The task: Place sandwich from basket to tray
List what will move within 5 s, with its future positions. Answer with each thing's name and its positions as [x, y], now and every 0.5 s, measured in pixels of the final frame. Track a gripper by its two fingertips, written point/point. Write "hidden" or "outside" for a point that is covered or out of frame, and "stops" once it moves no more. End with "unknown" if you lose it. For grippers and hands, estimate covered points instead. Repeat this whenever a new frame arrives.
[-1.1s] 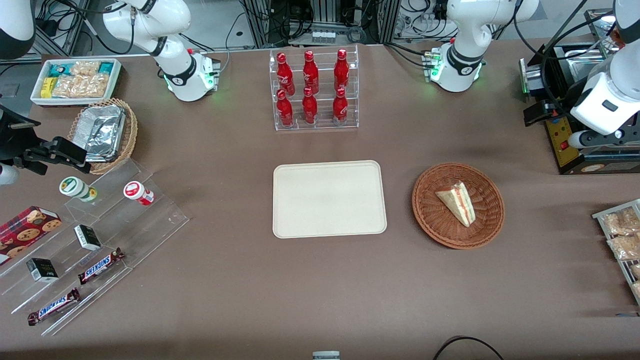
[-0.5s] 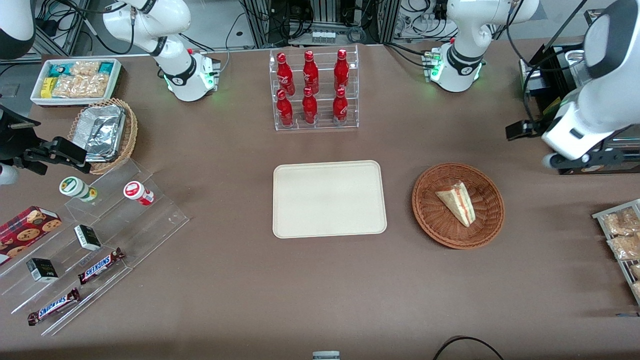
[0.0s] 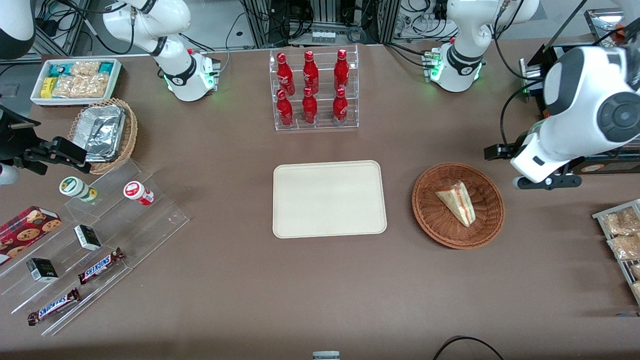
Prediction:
triangular sandwich: [457, 203] [457, 203] [457, 203] [457, 203] [457, 203] [458, 202] [453, 200] [428, 196] [381, 195] [346, 195] [330, 199]
gripper: [490, 157]/[525, 155] [464, 173]/[495, 171] [452, 190]/[477, 176] [450, 199]/[469, 181] [447, 202]/[465, 184] [450, 199]/[458, 191] [453, 188]/[458, 183] [425, 178]/[429, 176] [374, 179]/[378, 177] [341, 177]/[345, 176] [326, 187]/[330, 186]

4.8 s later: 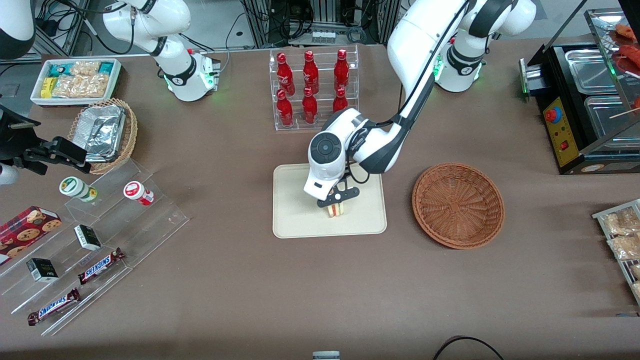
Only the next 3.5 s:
gripper: [329, 184]/[333, 183] [321, 189]/[330, 186] [311, 186]/[337, 178] [329, 173]/[358, 165] [371, 172]/[402, 168] [417, 164]/[450, 162] [456, 143]/[491, 143] [510, 123]/[549, 124]

